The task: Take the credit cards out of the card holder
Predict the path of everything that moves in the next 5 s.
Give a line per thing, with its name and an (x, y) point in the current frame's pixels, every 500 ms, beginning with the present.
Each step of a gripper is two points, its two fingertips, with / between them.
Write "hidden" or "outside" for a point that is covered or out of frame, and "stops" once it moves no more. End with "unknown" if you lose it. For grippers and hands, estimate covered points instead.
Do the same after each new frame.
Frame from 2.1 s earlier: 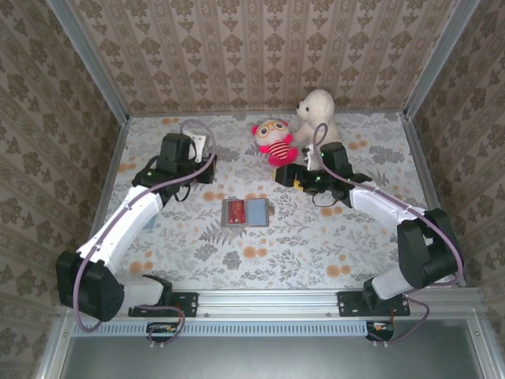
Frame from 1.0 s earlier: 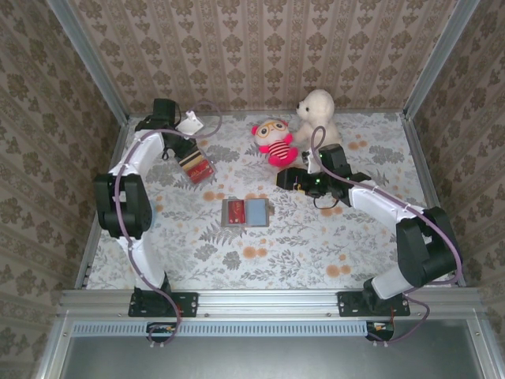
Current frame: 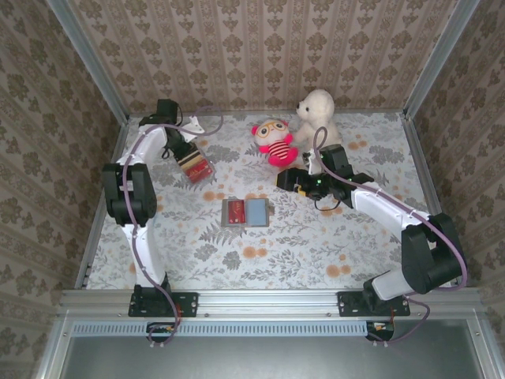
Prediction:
red credit card: (236, 212) (236, 212) (236, 212) (236, 212) (236, 212) (236, 212) (236, 212) (236, 212) (240, 212) (244, 206) (247, 191)
robot's left gripper: (188, 151)/(188, 151) (178, 135)/(191, 145) (173, 150)/(198, 151) (194, 192)/(215, 185) (218, 202)/(228, 197) (227, 206)/(233, 203) (227, 207)/(234, 204) (227, 207)/(234, 204) (226, 207)/(233, 204) (226, 206)/(232, 203) (229, 196)/(243, 187)
robot's right gripper: (276, 183)/(294, 190) (273, 186)/(292, 192) (254, 201)/(271, 203) (242, 213)/(251, 215) (242, 215)/(249, 218) (243, 216)/(248, 218) (240, 217)/(245, 219) (242, 218)/(244, 219) (247, 219)/(249, 220) (256, 216)/(257, 217) (257, 198)/(258, 198)

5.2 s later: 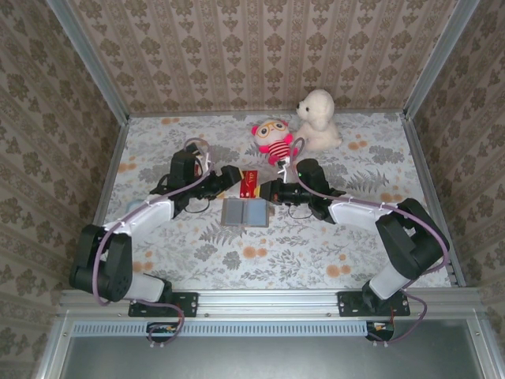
red credit card: (249, 184) (243, 177) (239, 175) (223, 176) (200, 169) (192, 159) (195, 156) (196, 159) (197, 162) (198, 164) (196, 155)
robot's left gripper: (229, 186)/(242, 176) (235, 179)/(243, 171) (237, 171)/(237, 171) (219, 172)/(220, 172) (198, 165)/(198, 165) (188, 151)/(188, 151) (196, 155)/(196, 156) (199, 161)/(199, 161) (200, 167)/(200, 167) (201, 163)/(201, 163) (197, 153)/(197, 153)
robot's right gripper: (255, 192)/(255, 192) (250, 185)/(250, 186) (249, 185)/(249, 185) (250, 177)/(260, 185) (240, 170)/(257, 177) (257, 187)/(279, 189) (262, 191)/(284, 193) (262, 189)/(283, 192) (259, 186)/(279, 189) stops

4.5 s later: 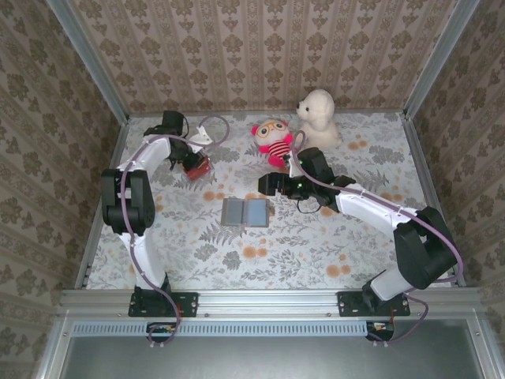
red credit card: (198, 164) (196, 155) (198, 163) (203, 169) (210, 176) stops
clear card stand with cards: (193, 162) (193, 162) (193, 162) (199, 167) (206, 172) stops
robot's left gripper: (201, 162)/(201, 162) (197, 153)/(197, 153) (199, 160)/(199, 160) (209, 168)/(209, 168) (214, 175)/(214, 175) (212, 173)/(215, 177) (204, 157)/(213, 165) (182, 172)/(207, 178) (169, 195)/(196, 190) (176, 210)/(199, 199) (194, 213)/(208, 203)
robot's right gripper: (258, 186)/(278, 190) (258, 185)/(277, 189) (258, 185)/(277, 189) (258, 185)/(277, 189) (258, 185)/(277, 189) (257, 186)/(277, 190) (258, 188)/(278, 192) (241, 213)/(262, 211) (229, 218)/(252, 212) (238, 220)/(260, 214) (242, 218)/(261, 214)

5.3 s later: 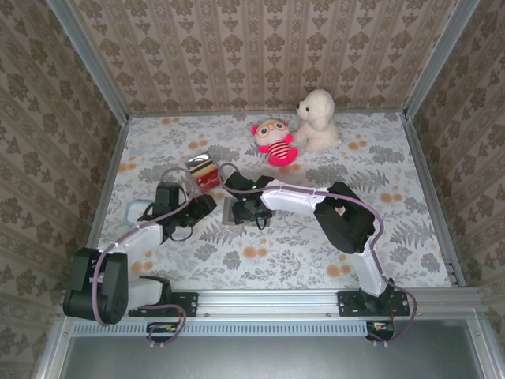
robot's left gripper: (204, 212)/(214, 204) (222, 212)/(228, 207) (228, 210)/(233, 206) (232, 210)/(238, 205) (240, 210)/(246, 206) (258, 208)/(263, 205) (247, 204)/(250, 203) (228, 206)/(235, 202) (229, 213)/(237, 208) stops
robot's right gripper: (242, 218)/(261, 214) (245, 216)/(261, 214) (246, 215)/(260, 214) (243, 211)/(256, 211) (253, 197)/(267, 199) (266, 190)/(281, 193) (261, 196)/(271, 198) (252, 209)/(261, 210) stops

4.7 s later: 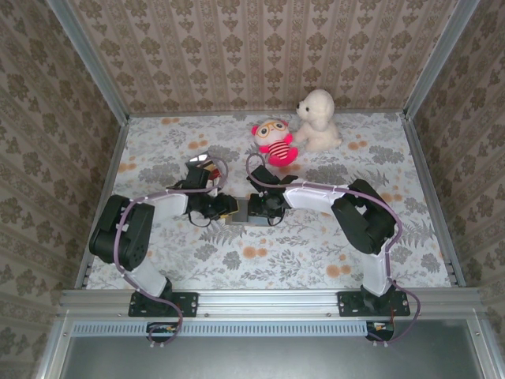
black credit card: (240, 211) (240, 210) (231, 213) (223, 216) (225, 217) (228, 217) (231, 217) stops
grey card holder wallet: (249, 212) (249, 212) (238, 215) (227, 218) stops
robot's left gripper: (231, 213)/(237, 210) (233, 211)/(238, 209) (234, 209)/(234, 209) (215, 214)/(218, 214) (232, 213)/(247, 210) (222, 199)/(245, 193) (198, 209)/(214, 198) (211, 212)/(218, 206) (215, 214)/(220, 209) (220, 215)/(223, 212) (222, 214)/(225, 211)
robot's right gripper: (253, 213)/(261, 214) (252, 213)/(261, 214) (250, 210)/(259, 212) (260, 199)/(280, 201) (275, 202)/(296, 205) (263, 209)/(283, 211) (235, 214)/(242, 214) stops

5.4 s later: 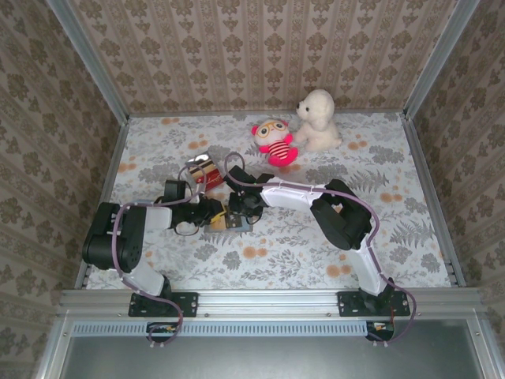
black credit card: (233, 216) (232, 216) (231, 216) (226, 215) (218, 213) (211, 212) (224, 194) (230, 187) (229, 186) stops
robot's left gripper: (223, 213)/(226, 211) (220, 214)/(223, 211) (221, 215)/(224, 212) (222, 214)/(222, 213) (215, 213)/(215, 213) (204, 207)/(204, 207) (216, 190)/(216, 190) (221, 184)/(221, 184) stops
robot's right gripper: (235, 212)/(241, 213) (234, 212)/(240, 213) (233, 212)/(238, 214) (233, 212)/(238, 213) (235, 211)/(240, 213) (231, 209)/(241, 211) (230, 197)/(240, 202) (231, 188)/(235, 192) (227, 189)/(228, 190) (225, 190)/(226, 190) (224, 190)/(224, 191)

